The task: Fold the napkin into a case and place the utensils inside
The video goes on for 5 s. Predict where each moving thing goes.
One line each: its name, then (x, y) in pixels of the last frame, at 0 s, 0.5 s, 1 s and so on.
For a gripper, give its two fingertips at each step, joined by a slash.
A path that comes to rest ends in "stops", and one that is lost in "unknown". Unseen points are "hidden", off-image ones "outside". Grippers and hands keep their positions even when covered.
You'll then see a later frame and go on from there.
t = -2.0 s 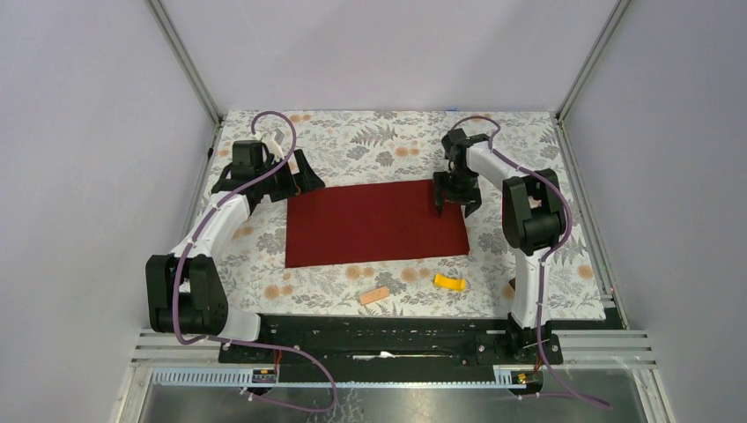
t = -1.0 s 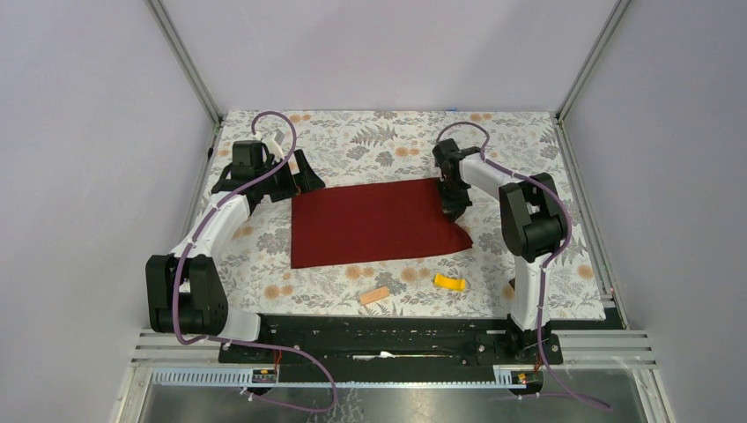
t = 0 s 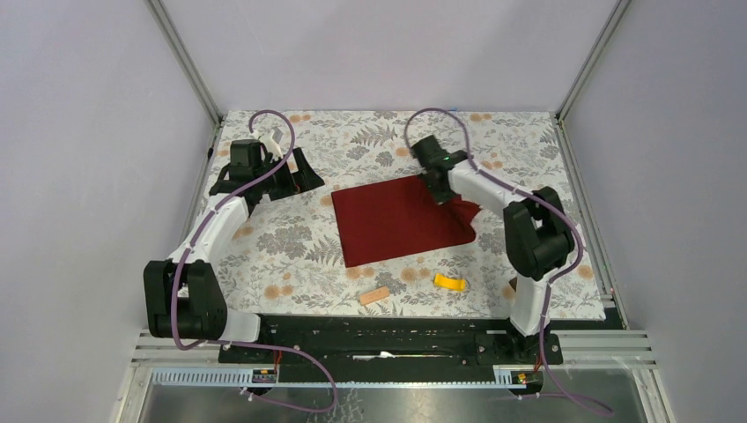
dark red napkin: (403, 220) (384, 225) (381, 225) (381, 224) (381, 224) (381, 223) (381, 222) (381, 222) (381, 222) (382, 217) (386, 201)
robot's left gripper: (298, 189)/(323, 182) (294, 188)/(319, 181) (294, 188)/(319, 181) (294, 188)/(319, 181) (294, 188)/(319, 181) (296, 189)/(321, 182) (337, 211)/(343, 206) (343, 205)/(347, 202) (338, 204)/(349, 198) (327, 188)/(346, 180) (326, 199)/(345, 192)
robot's right gripper: (448, 198)/(448, 198) (378, 218)/(378, 218) (362, 228)/(362, 228) (358, 229)/(358, 229) (350, 233)/(360, 229) (365, 226)/(381, 227) (364, 235)/(371, 238) (400, 232)/(413, 240) (407, 237)/(422, 243) (412, 241)/(415, 241) (418, 179)/(422, 179)

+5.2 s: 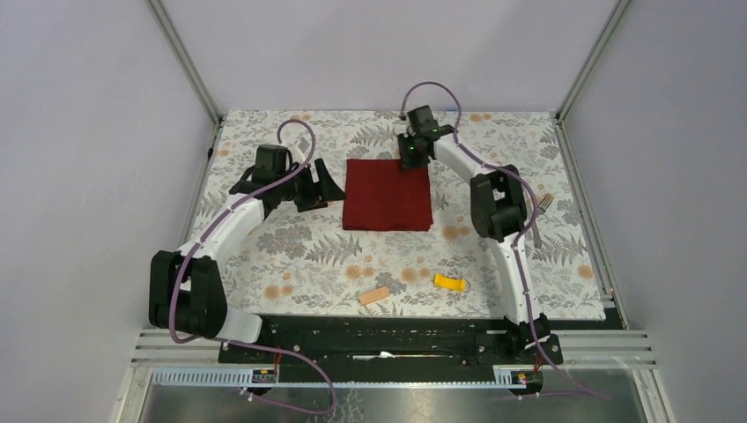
dark red napkin: (388, 195) (388, 195) (388, 195) (386, 195) (386, 195) (386, 195) (380, 205) (373, 217) stops
robot's left gripper: (328, 204)/(345, 196) (350, 207)/(355, 204) (345, 217)/(345, 217) (342, 217)/(343, 217) (345, 211)/(349, 208) (346, 225)/(349, 223) (346, 238)/(348, 237) (349, 259)/(355, 254) (350, 261)/(356, 258) stops
robot's right gripper: (400, 169)/(406, 169) (355, 176)/(356, 176) (341, 180)/(342, 180) (332, 163)/(337, 166) (337, 165)/(344, 168) (368, 198)/(374, 205) (425, 204)/(436, 210) (432, 227)/(442, 233) (428, 225)/(433, 229) (423, 227)/(427, 230) (423, 230)/(426, 232)

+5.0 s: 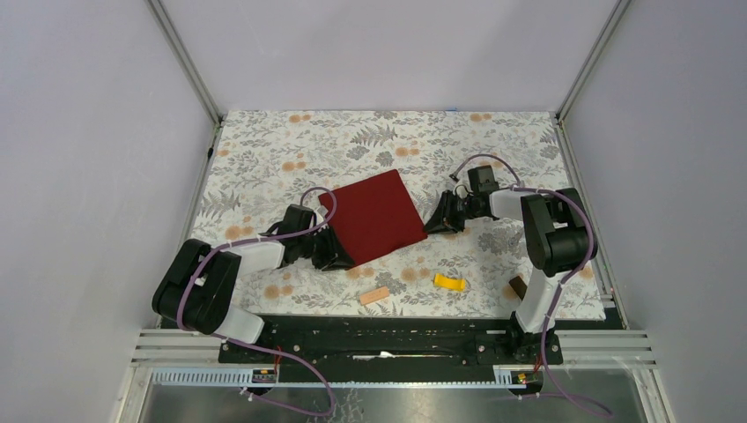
robot's left gripper: (350, 265)/(354, 263) (350, 266)/(354, 263) (349, 265)/(358, 260) (350, 265)/(355, 262) (347, 263)/(353, 259) (334, 256)/(339, 252) (336, 263)/(342, 258) (337, 264)/(342, 260) (338, 264)/(342, 261) (333, 266)/(340, 261) (333, 228)/(338, 224)
robot's right gripper: (423, 229)/(426, 231) (421, 227)/(424, 229) (419, 228)/(419, 228) (369, 216)/(369, 216) (337, 202)/(337, 202) (334, 200)/(334, 200) (330, 197)/(330, 197) (326, 195)/(326, 195) (324, 195)/(324, 195) (318, 187)/(327, 192) (355, 160)/(365, 165)

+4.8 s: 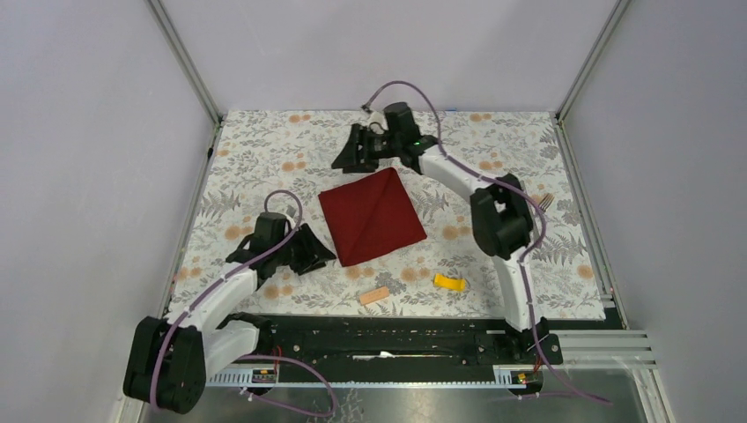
robot's left gripper: (325, 263)/(335, 256) (341, 196)/(343, 194) (335, 201)/(337, 200) (332, 207)/(332, 207) (331, 207)/(331, 207) (329, 207)/(329, 207) (329, 207)/(329, 207) (324, 209)/(330, 204) (279, 185)/(295, 173) (266, 193)/(284, 178) (269, 194)/(286, 179)
robot's right gripper: (333, 167)/(343, 171) (363, 175)/(371, 181) (362, 178)/(373, 184) (328, 236)/(334, 239) (333, 249)/(338, 252) (336, 255)/(341, 257) (335, 258)/(340, 260) (335, 266)/(347, 266) (317, 258)/(333, 251) (335, 263)/(348, 253) (339, 262)/(347, 255)

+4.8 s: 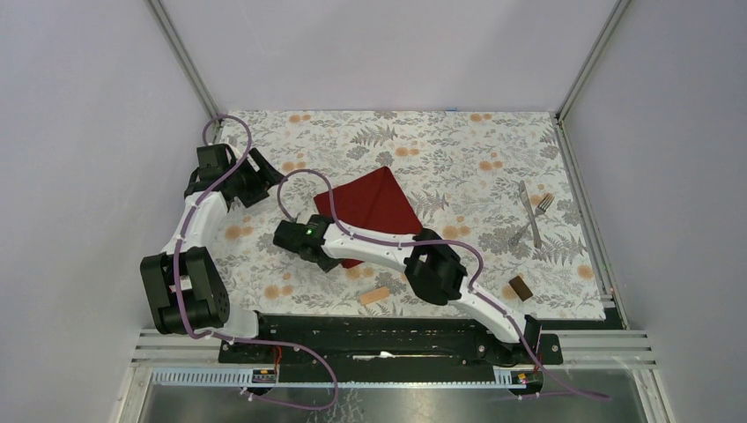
dark red napkin: (370, 217) (370, 217) (370, 217) (370, 214) (370, 213) (368, 213) (310, 221) (273, 234) (301, 236) (318, 235) (319, 235)
robot's left gripper: (268, 193)/(285, 179) (269, 194)/(286, 180) (272, 199)/(291, 182) (303, 227)/(312, 205) (324, 224)/(328, 209) (326, 211)/(327, 207) (280, 201)/(280, 201) (268, 180)/(268, 180) (337, 201)/(337, 201) (332, 184)/(356, 182) (306, 219)/(330, 216)
robot's right gripper: (338, 262)/(346, 255) (340, 261)/(348, 255) (346, 256)/(346, 256) (345, 249)/(345, 249) (349, 245)/(349, 245) (347, 244)/(347, 244) (307, 248)/(307, 248) (271, 246)/(271, 246) (351, 251)/(351, 251) (364, 260)/(371, 262) (353, 260)/(362, 260)

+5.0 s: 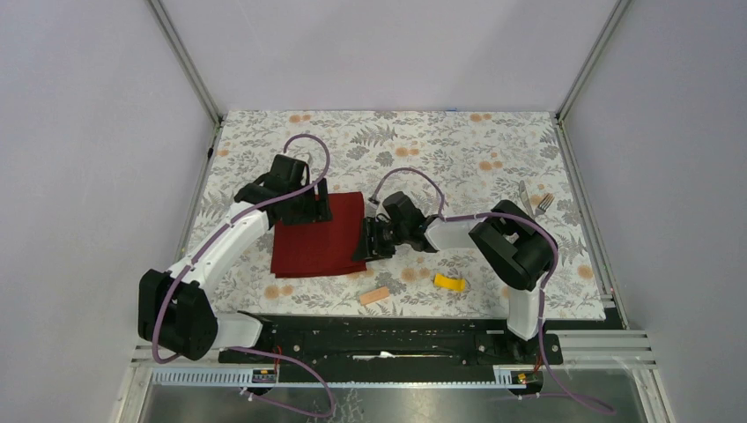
dark red napkin: (319, 235) (329, 238) (335, 237) (336, 237) (336, 236) (337, 235) (339, 235) (344, 234) stops
robot's left gripper: (307, 219)/(331, 217) (303, 218)/(326, 212) (300, 209)/(311, 196) (293, 211)/(302, 198) (293, 212)/(302, 199) (295, 204)/(304, 191) (299, 205)/(310, 191) (299, 211)/(314, 201) (264, 197)/(283, 181) (250, 194)/(267, 176) (253, 194)/(269, 176)
robot's right gripper: (353, 259)/(362, 260) (376, 258)/(376, 258) (368, 223)/(384, 222) (362, 198)/(373, 198) (369, 194)/(371, 194) (380, 232)/(394, 232) (382, 251)/(387, 251) (400, 231)/(413, 231) (339, 262)/(359, 247) (320, 289)/(332, 279) (324, 289)/(334, 279)

